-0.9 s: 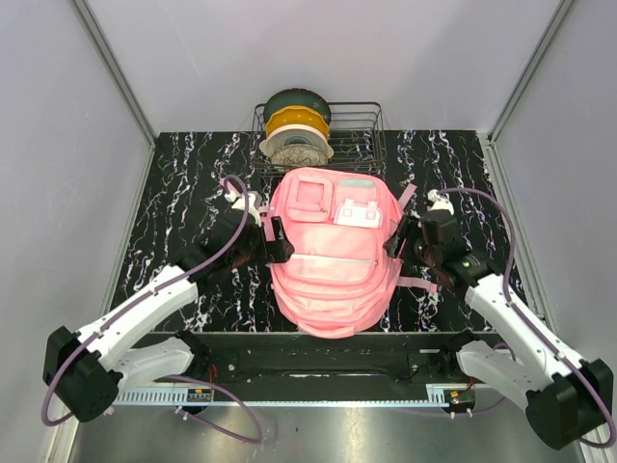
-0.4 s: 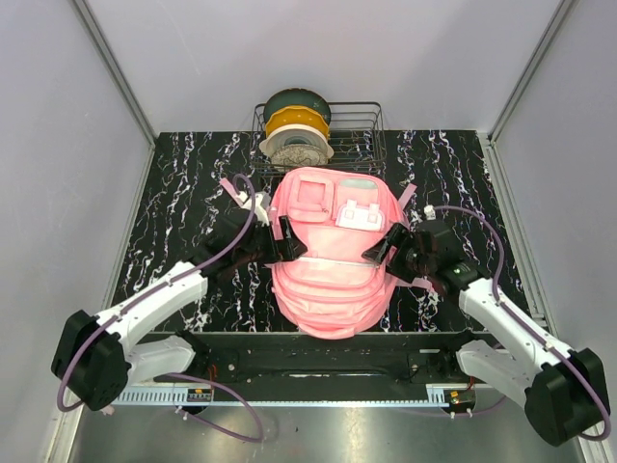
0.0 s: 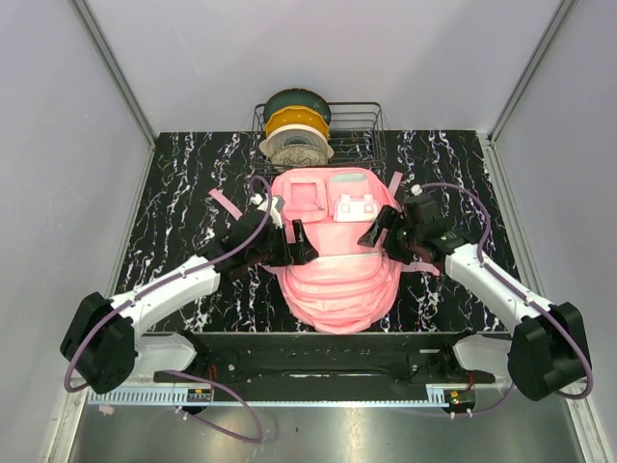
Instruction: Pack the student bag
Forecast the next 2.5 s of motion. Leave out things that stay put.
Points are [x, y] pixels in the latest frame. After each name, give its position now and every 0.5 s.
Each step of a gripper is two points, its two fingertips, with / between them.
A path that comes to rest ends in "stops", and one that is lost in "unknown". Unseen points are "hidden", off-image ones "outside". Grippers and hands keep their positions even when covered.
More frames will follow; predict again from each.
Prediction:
robot's left gripper: [291, 256]/[318, 254] [282, 233]/[309, 229] [253, 208]/[283, 206] [215, 223]/[246, 215] [207, 238]/[237, 226] [201, 239]/[231, 227]
robot's right gripper: [360, 242]/[381, 253] [354, 236]/[375, 247] [377, 206]/[405, 216] [429, 195]/[457, 213] [421, 204]/[445, 223] [443, 216]/[471, 232]

